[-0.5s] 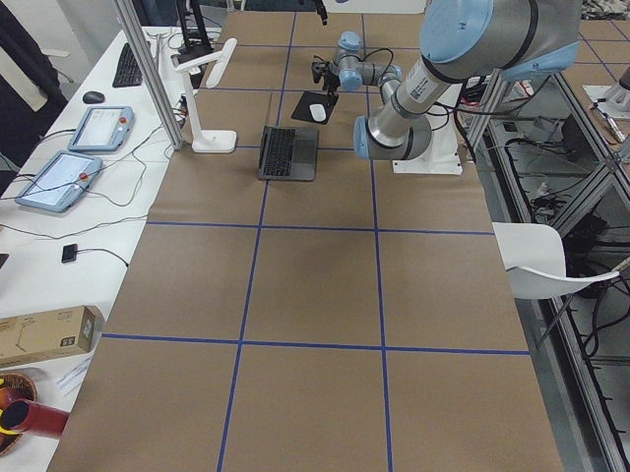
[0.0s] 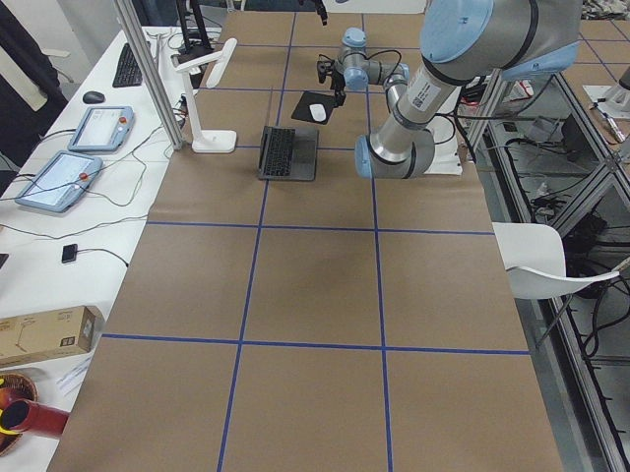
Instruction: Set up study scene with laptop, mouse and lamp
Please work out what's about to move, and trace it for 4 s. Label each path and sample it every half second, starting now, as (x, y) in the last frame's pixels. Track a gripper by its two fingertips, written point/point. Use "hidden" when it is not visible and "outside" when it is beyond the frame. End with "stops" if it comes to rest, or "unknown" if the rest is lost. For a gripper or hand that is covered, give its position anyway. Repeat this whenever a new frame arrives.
robot's left gripper: (335, 107)/(333, 91) (342, 116)/(341, 99) (338, 129)/(338, 112) (332, 148)/(332, 130) (320, 174)/(322, 156) (303, 203)/(308, 184) (287, 234)/(294, 213) (272, 267)/(283, 242) (261, 312)/(275, 283)
robot's right gripper: (326, 25)/(320, 15) (325, 25)/(319, 15) (322, 23)/(317, 13) (316, 15)/(313, 6) (315, 9)/outside stops

